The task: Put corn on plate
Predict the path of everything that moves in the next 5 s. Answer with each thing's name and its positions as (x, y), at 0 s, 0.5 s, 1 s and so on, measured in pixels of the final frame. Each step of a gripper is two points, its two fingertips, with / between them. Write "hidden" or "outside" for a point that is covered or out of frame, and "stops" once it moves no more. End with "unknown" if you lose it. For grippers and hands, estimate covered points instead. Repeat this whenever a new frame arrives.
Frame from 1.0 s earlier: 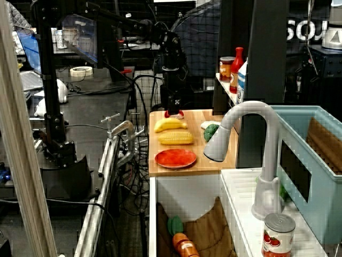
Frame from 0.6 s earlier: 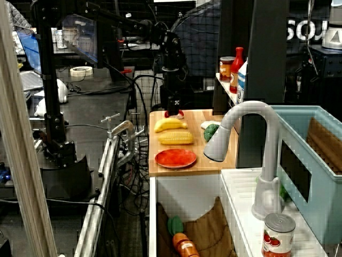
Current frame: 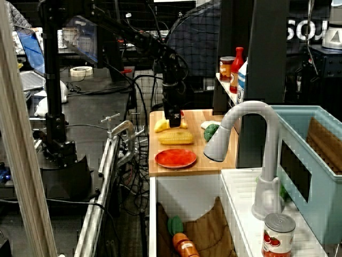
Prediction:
yellow toy corn cob: (176, 138) (176, 138) (176, 138) (176, 138) (176, 136) (176, 134) (172, 135) (165, 119) (155, 124) (156, 133) (170, 146)
black robot gripper: (175, 126)/(169, 117) (173, 130)/(169, 120) (173, 133)/(168, 124) (173, 137)/(169, 128) (175, 140)/(175, 131) (173, 142)/(176, 132) (168, 142)/(172, 132) (161, 127)/(165, 117) (151, 131)/(155, 121) (152, 141)/(156, 131) (167, 155)/(171, 143)

